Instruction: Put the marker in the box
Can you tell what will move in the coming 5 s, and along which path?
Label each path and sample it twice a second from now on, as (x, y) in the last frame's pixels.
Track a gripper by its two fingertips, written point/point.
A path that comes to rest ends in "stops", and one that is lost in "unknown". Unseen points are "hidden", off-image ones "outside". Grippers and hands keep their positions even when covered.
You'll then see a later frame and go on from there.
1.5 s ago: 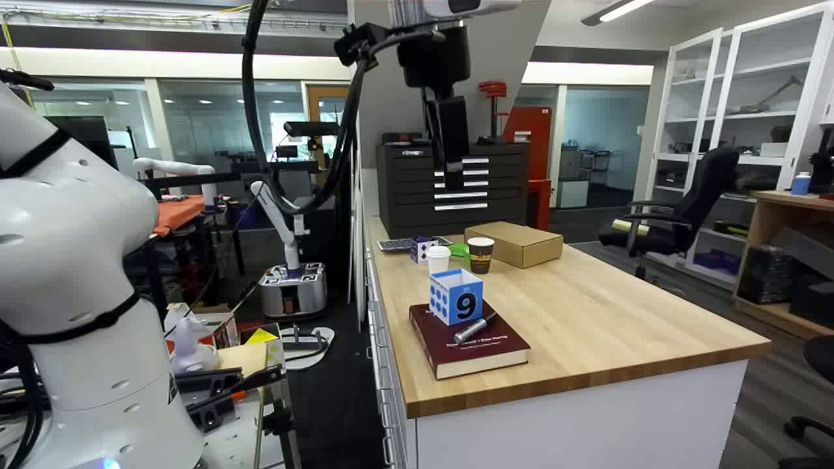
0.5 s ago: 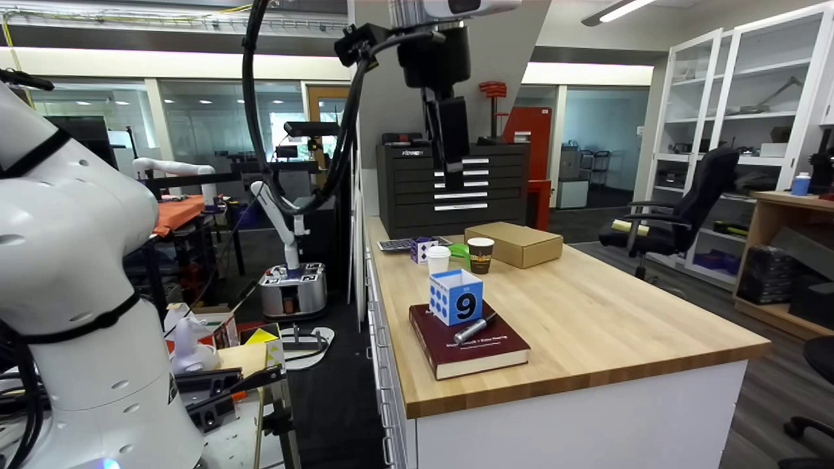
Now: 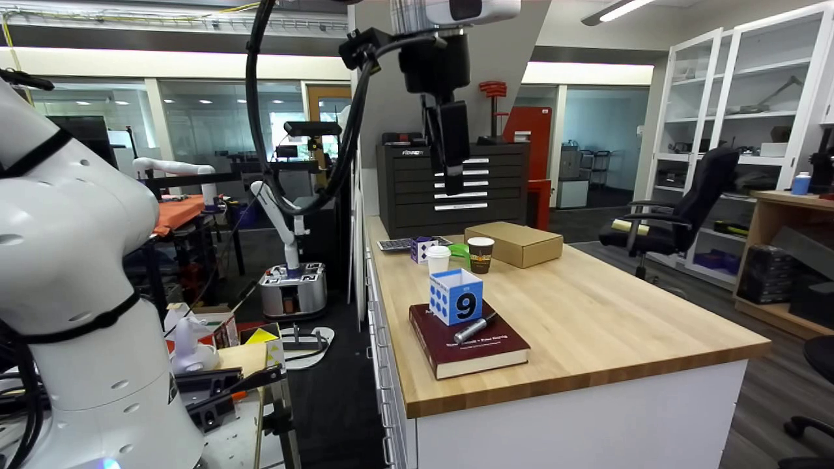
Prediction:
gripper: (455, 194)/(441, 175) (467, 224)/(445, 210) (481, 254)/(453, 242) (474, 256)/(443, 248) (476, 246)/(445, 240) (479, 243)/(447, 237) (479, 259)/(449, 250) (479, 281)/(449, 269) (476, 297)/(445, 285) stops

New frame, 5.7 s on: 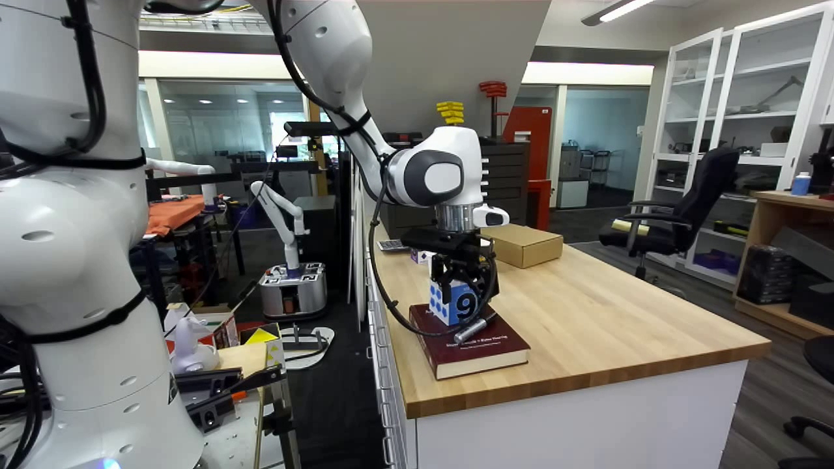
grey marker with black cap: (476, 327) (476, 327) (476, 327) (476, 327) (479, 321) (481, 304) (478, 277) (473, 260) (466, 250) stops
gripper: (482, 314)/(449, 303) (481, 327)/(447, 316) (479, 337)/(446, 326) (474, 341)/(456, 335) (473, 337)/(464, 335) (483, 315)/(474, 313) (478, 288)/(469, 287) (466, 255)/(456, 256) (462, 241)/(451, 242) (469, 246)/(458, 247) (474, 240)/(463, 241)

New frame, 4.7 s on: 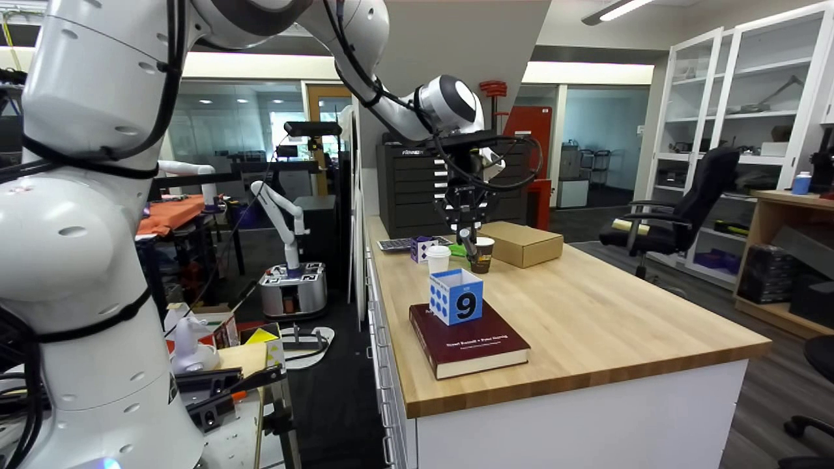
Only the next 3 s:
grey marker with black cap: (469, 246) (467, 249) (467, 252) (466, 264) (463, 277) (459, 288) (456, 297)
gripper: (473, 243)/(462, 244) (472, 242)/(461, 243) (472, 252)/(461, 252) (474, 262)/(463, 261) (474, 268)/(459, 267) (484, 259)/(450, 257) (492, 245)/(453, 242)

